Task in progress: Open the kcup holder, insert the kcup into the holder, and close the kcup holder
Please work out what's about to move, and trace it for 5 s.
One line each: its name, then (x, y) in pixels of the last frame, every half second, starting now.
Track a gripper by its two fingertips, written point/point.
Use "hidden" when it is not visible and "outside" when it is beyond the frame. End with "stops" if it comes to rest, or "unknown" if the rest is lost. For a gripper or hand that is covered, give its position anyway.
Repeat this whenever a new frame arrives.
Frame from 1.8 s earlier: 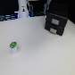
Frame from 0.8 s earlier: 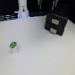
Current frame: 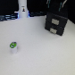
black K-cup holder drawer with silver handle: (56, 20) (56, 20) (56, 20) (56, 20) (56, 20) (56, 20) (56, 20) (56, 20) (56, 21) (56, 22) (55, 24)
robot gripper: (49, 8)/(59, 11) (51, 12)/(61, 16) (51, 18)/(60, 22) (51, 21)/(60, 24) (51, 23)/(59, 26) (52, 23)/(59, 25) (52, 23)/(59, 25) (51, 23)/(59, 25) (51, 25)/(58, 28) (50, 28)/(58, 31) (49, 31)/(57, 34)

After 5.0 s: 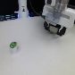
black K-cup holder drawer with silver handle: (55, 24) (55, 24) (55, 25) (54, 27) (54, 28) stops
robot gripper: (49, 31)/(57, 34) (49, 32)/(57, 35) (48, 33)/(57, 37) (47, 35)/(56, 39) (46, 37)/(56, 42) (45, 37)/(56, 43) (39, 37)/(48, 47) (33, 37)/(39, 50) (28, 38)/(29, 53) (22, 38)/(22, 53) (16, 37)/(15, 52)

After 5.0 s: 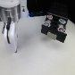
white K-cup with green lid: hidden hidden (14, 47) (14, 47) (14, 45) (17, 39) (26, 26) (35, 18) (43, 15) (50, 13) (54, 13)
robot gripper: (16, 37)/(15, 52) (16, 40)/(15, 54) (15, 42)/(14, 56) (15, 44)/(14, 54) (15, 42)/(15, 50) (18, 35)/(18, 43) (26, 22)/(28, 29) (34, 15)/(38, 20) (42, 12)/(47, 16) (48, 11)/(54, 14) (51, 12)/(57, 15)

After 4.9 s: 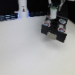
white K-cup with green lid: (54, 13) (53, 16) (53, 19) (54, 20) (54, 19) (55, 18) (55, 19) (55, 20) (55, 22) (55, 23) (55, 24)
robot gripper: (51, 11)/(57, 14) (51, 15)/(57, 17) (51, 18)/(57, 21) (51, 19)/(57, 22) (51, 18)/(57, 21) (52, 17)/(58, 19) (52, 18)/(58, 21) (52, 19)/(58, 22) (52, 20)/(58, 23) (52, 22)/(58, 24) (52, 21)/(60, 24)

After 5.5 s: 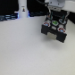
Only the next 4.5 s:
black K-cup holder drawer with silver handle: (54, 28) (54, 28) (54, 28) (54, 28) (54, 28) (55, 27) (55, 25) (56, 23) (56, 21) (56, 20)
robot gripper: (51, 20)/(62, 22) (50, 19)/(62, 21) (46, 24)/(59, 26) (45, 31)/(59, 35) (47, 36)/(59, 40) (48, 36)/(59, 38) (51, 34)/(61, 34) (54, 29)/(63, 29) (56, 24)/(65, 24) (58, 21)/(66, 20)

